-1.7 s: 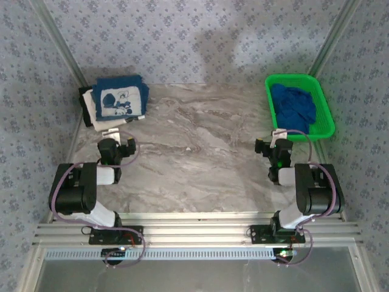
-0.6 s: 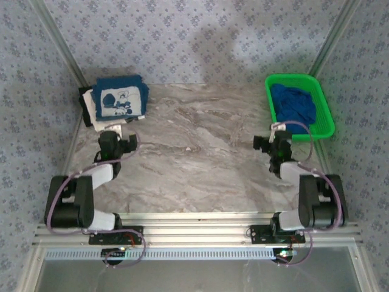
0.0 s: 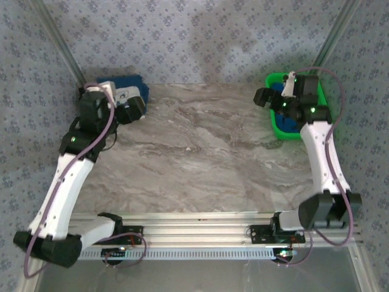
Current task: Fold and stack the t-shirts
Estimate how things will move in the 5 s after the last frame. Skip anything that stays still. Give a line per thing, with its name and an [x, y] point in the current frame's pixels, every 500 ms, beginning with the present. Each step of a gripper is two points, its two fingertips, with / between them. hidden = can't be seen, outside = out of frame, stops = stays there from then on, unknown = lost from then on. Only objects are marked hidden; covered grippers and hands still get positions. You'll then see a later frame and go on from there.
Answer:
blue t-shirt with panda print: [294, 108] [293, 107] [293, 107] [293, 100] [272, 71] [222, 100] [199, 122] [196, 135] [195, 145] stops
robot's left gripper: [116, 108]/[139, 101] [153, 122]/[175, 119] [151, 128]/[172, 125] [135, 128]/[157, 123] [114, 90]/[136, 81] [110, 81]/[131, 72] [116, 90]/[137, 83] [137, 130]/[154, 123] [147, 164]/[163, 155] [166, 169]/[176, 160] [176, 156]/[183, 149]
robot's right gripper: [258, 97]/[278, 104] [287, 104]/[300, 116] [289, 117]/[295, 123] [292, 98]/[292, 99] outside [233, 18]/[233, 18] [201, 39]/[201, 40] [192, 154]/[193, 154] [193, 148]/[204, 156] [224, 134]/[236, 142] [220, 132]/[229, 137]

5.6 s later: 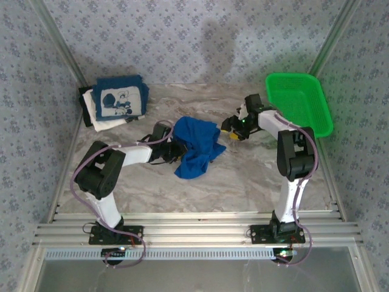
blue t-shirt with panda print: [195, 145] [194, 148] [193, 150] [192, 151] [192, 151] [192, 151] [192, 152] [192, 152] [192, 152] [204, 96] [223, 87]
robot's left gripper: [184, 154]/[186, 152] [180, 150]/[180, 150] [174, 157]/[179, 153] [171, 163]/[177, 159] [173, 156]/[179, 152] [172, 157]/[178, 153] [171, 155]/[178, 151] [176, 154]/[179, 153] [176, 149]/[176, 149] [131, 77]/[131, 77] [111, 37]/[111, 37]
robot's right gripper: [222, 130]/[230, 136] [215, 120]/[223, 127] [205, 121]/[212, 127] [205, 122]/[212, 128] [203, 124]/[210, 130] [201, 125]/[208, 130] [201, 125]/[209, 130] [201, 124]/[208, 129] [196, 127]/[199, 129] [240, 64]/[241, 65] [271, 46]/[271, 47]

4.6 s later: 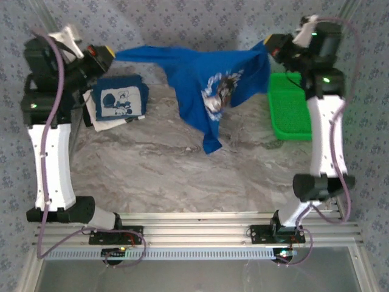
blue t-shirt with panda print: [207, 82] [227, 89] [215, 110] [203, 131] [195, 143] [190, 150] [190, 150] [191, 144] [193, 117] [201, 100] [203, 62]
robot's left gripper: [112, 52]/[112, 52] [118, 41]/[118, 41] [116, 19]/[116, 19] [118, 94]/[118, 94] [123, 164]/[123, 164] [127, 167]/[127, 167] [127, 167]/[127, 167] [117, 141]/[117, 141] [66, 40]/[66, 40] [117, 22]/[117, 22] outside
robot's right gripper: [264, 42]/[264, 42] [265, 51]/[266, 51] [252, 29]/[252, 29] [224, 115]/[224, 115] [200, 160]/[211, 160] [223, 194]/[233, 198] [219, 193]/[227, 195] [233, 143]/[234, 144] [299, 71]/[299, 72] [283, 43]/[283, 44] [305, 12]/[305, 12]

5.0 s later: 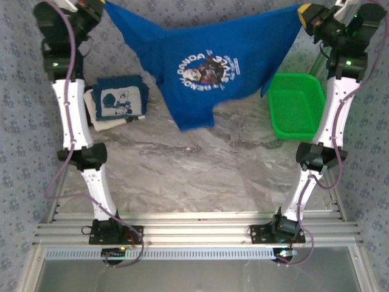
blue t-shirt with panda print: [204, 61] [185, 83] [193, 150] [195, 159] [196, 167] [195, 167] [195, 167] [193, 167] [190, 162] stops
robot's left gripper: outside [100, 53]/[100, 53] [109, 174]/[109, 174] [112, 178]/[112, 178] [126, 158]/[126, 158] [131, 151]/[131, 151] [125, 163]/[140, 149] [134, 179]/[139, 173] [121, 177]/[127, 169] [125, 155]/[137, 143] [141, 178]/[149, 166]
robot's right gripper: [300, 9]/[300, 9] [285, 81]/[285, 82] [265, 174]/[265, 174] [268, 185]/[268, 185] [273, 189]/[273, 189] [274, 186]/[275, 187] [269, 167]/[279, 179] [256, 185]/[265, 194] [256, 179]/[265, 186] [250, 152]/[264, 162] [236, 150]/[251, 160]

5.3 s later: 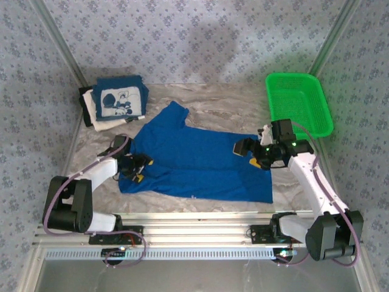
blue t-shirt with panda print: [190, 160] [190, 160] [191, 160] [191, 159] [190, 160] [187, 162] [184, 164] stops
robot's left gripper: [143, 176]/[150, 164] [142, 171]/[149, 160] [145, 170]/[150, 162] [150, 167]/[156, 159] [155, 157]/[161, 147] [143, 140]/[151, 128] [134, 177]/[142, 168] [127, 173]/[138, 159] [128, 115]/[144, 106] [145, 112]/[160, 107] [151, 112]/[164, 109]
robot's right gripper: [234, 152]/[250, 161] [234, 153]/[249, 163] [233, 154]/[247, 164] [232, 154]/[247, 164] [232, 156]/[247, 166] [238, 154]/[255, 165] [249, 145]/[267, 155] [245, 131]/[258, 135] [247, 134]/[258, 137] [251, 136]/[252, 136] [253, 139]/[253, 139]

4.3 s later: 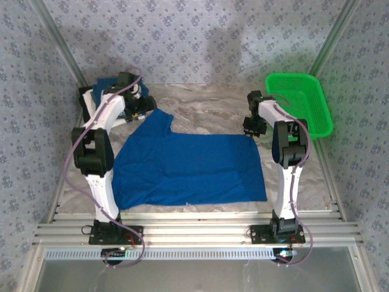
blue t-shirt with panda print: [183, 165] [184, 166] [185, 166] [186, 166] [186, 163] [185, 162] [185, 167] [185, 174] [185, 176] stops
robot's left gripper: [138, 114]/[153, 108] [149, 110]/[163, 106] [151, 112]/[163, 110] [153, 111]/[157, 110] [152, 104]/[152, 104] [143, 100]/[143, 100] [133, 112]/[133, 112] [126, 145]/[126, 145] [125, 168]/[125, 168] [126, 182]/[126, 182] [125, 190]/[134, 184]
robot's right gripper: [250, 135]/[253, 136] [253, 139]/[253, 139] [253, 138]/[253, 138] [252, 139]/[253, 139] [253, 135]/[254, 135] [256, 131]/[256, 131] [257, 135]/[258, 135] [260, 155]/[260, 155] [260, 161]/[260, 162] [261, 170]/[261, 170] [259, 172]/[266, 174]

